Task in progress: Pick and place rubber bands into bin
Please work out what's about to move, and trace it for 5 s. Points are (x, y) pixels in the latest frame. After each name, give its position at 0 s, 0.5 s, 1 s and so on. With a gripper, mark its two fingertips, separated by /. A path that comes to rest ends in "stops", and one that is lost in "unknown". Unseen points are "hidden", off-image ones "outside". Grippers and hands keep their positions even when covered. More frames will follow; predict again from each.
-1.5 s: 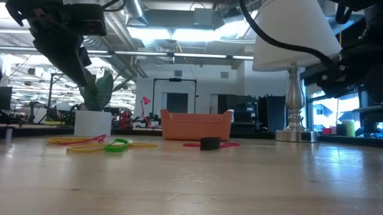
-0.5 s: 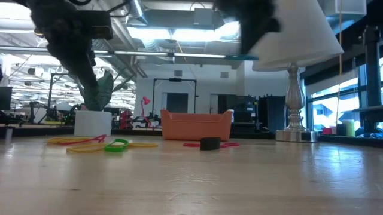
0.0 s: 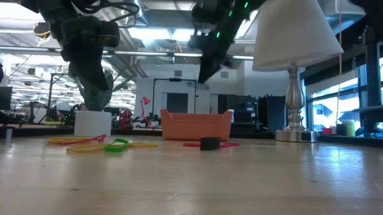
yellow rubber band: (69, 140) (69, 140) (69, 140) (69, 140) (69, 141) (69, 141) (68, 141) (68, 141) (70, 137) (71, 133) (83, 99)
red rubber band: (86, 140) (86, 140) (86, 140) (86, 140) (86, 140) (86, 140) (87, 140) (87, 140) (87, 140) (87, 140) (87, 123)
robot's left gripper: (106, 90)/(106, 90) (111, 91)/(111, 90) (110, 92)/(110, 92) (95, 105)/(95, 104) (80, 133)/(78, 135) (71, 143)/(71, 143) (86, 98)/(86, 98) (78, 114)/(79, 114) (64, 140)/(65, 143) (68, 132)/(68, 132) (84, 84)/(85, 84)
robot's right gripper: (199, 83)/(199, 83) (200, 113)/(202, 113) (202, 109)/(207, 109) (204, 84)/(207, 86) (222, 67)/(225, 68) (270, 46)/(274, 48) (306, 77)/(306, 77) (324, 98)/(325, 99) stops

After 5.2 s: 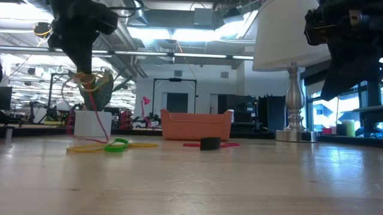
yellow rubber band: (87, 85) (91, 84) (95, 83) (97, 102) (98, 140) (97, 140) (97, 139) (96, 139) (96, 140) (95, 140) (96, 134)
red rubber band: (87, 116) (95, 115) (103, 115) (102, 123) (89, 139) stops
robot's left gripper: (88, 75)/(88, 75) (95, 72)/(95, 72) (100, 69)/(100, 69) (94, 73)/(96, 72) (92, 80)/(98, 77) (95, 121)/(100, 124) (100, 142)/(103, 145) (82, 138)/(82, 138) (96, 104)/(96, 104) (101, 134)/(103, 135) (101, 143)/(101, 143)
robot's right gripper: (325, 99)/(325, 100) (324, 99)/(325, 100) (322, 97)/(322, 97) (322, 97)/(322, 98) (312, 98)/(313, 99) (310, 98)/(311, 99) (306, 94)/(307, 95) (306, 94)/(307, 95) (306, 94)/(307, 95) (303, 91)/(304, 92) (302, 90)/(303, 91)

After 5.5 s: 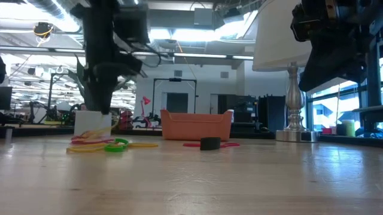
yellow rubber band: (98, 128) (93, 109) (89, 90) (85, 72) (92, 62) (127, 55) (171, 70) (202, 102) hidden hidden hidden
red rubber band: (90, 140) (85, 137) (81, 135) (78, 134) (84, 138) (80, 139) stops
robot's left gripper: (105, 116)/(105, 116) (110, 67)/(110, 67) outside (106, 23)/(106, 23) (91, 41)/(91, 41) (126, 25)/(126, 25) (183, 38)/(183, 38) (209, 88)/(209, 88) (209, 127)/(209, 127) (205, 127)/(212, 125) (201, 77)/(205, 75)
robot's right gripper: (302, 89)/(302, 91) (302, 90)/(303, 91) (302, 90)/(303, 91) (298, 89)/(299, 90) (296, 86)/(297, 88) (313, 100)/(313, 100) (330, 92)/(330, 93) (318, 87)/(318, 88) (321, 90)/(321, 91) (327, 91)/(326, 91) (326, 90)/(326, 90)

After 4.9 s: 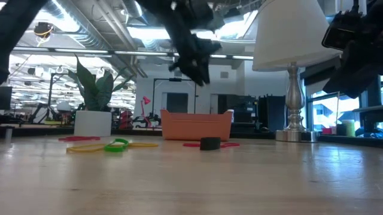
teal rubber band: hidden hidden hidden hidden hidden hidden hidden (247, 64) (218, 91) (214, 111) hidden
robot's left gripper: (204, 88)/(209, 86) (190, 48)/(190, 48) (128, 53)/(128, 53) (79, 48)/(79, 48) (63, 58)/(63, 58) (58, 57)/(58, 57) (55, 57)/(55, 57) (66, 59)/(65, 59) (91, 61)/(91, 61) (108, 61)/(108, 61) (107, 62)/(107, 62)
robot's right gripper: (326, 90)/(326, 90) (319, 76)/(319, 77) (281, 29)/(281, 29) (263, 51)/(263, 51) outside outside (350, 105)/(350, 105) (236, 60)/(236, 60) (214, 89)/(214, 89) (202, 118)/(202, 118) (198, 118)/(200, 118)

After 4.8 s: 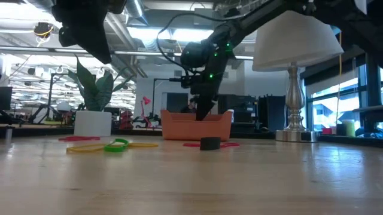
green rubber band: hidden hidden hidden hidden hidden hidden hidden (43, 33) (121, 73) (199, 112) hidden
robot's left gripper: (108, 62)/(108, 62) (86, 68)/(86, 68) (7, 51)/(6, 51) outside outside outside outside (87, 32)/(87, 32) (186, 54)/(186, 54) (205, 107)/(205, 107) (198, 125)/(200, 125)
robot's right gripper: (197, 123)/(198, 123) (210, 109)/(212, 110) (215, 75)/(216, 76) (268, 61)/(268, 61) (295, 58)/(295, 58) (290, 59)/(290, 60) (288, 78)/(288, 78) (301, 98)/(301, 98) (303, 83)/(302, 83) stops

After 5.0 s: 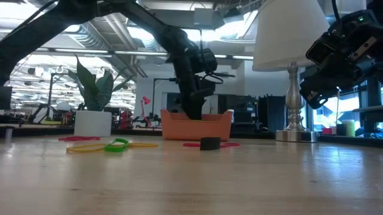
red rubber band: (211, 145) (211, 145) (211, 145) (211, 145) (211, 145) (211, 145) (216, 141) (216, 131) (201, 101) (193, 82) hidden
robot's left gripper: (198, 125)/(200, 125) (197, 118)/(202, 118) (193, 76)/(194, 76) (161, 88)/(161, 88) (112, 100)/(112, 100) (89, 105)/(89, 104) (74, 112)/(74, 112) (70, 113)/(70, 113) (71, 112)/(71, 112) stops
robot's right gripper: (302, 84)/(302, 84) (299, 86)/(299, 86) (292, 82)/(292, 83) (260, 58)/(260, 59) (232, 90)/(229, 90) (225, 135)/(216, 134) (228, 154)/(223, 152) (219, 108)/(219, 108) (195, 48)/(195, 48) (188, 95)/(188, 95) (189, 119)/(190, 119)

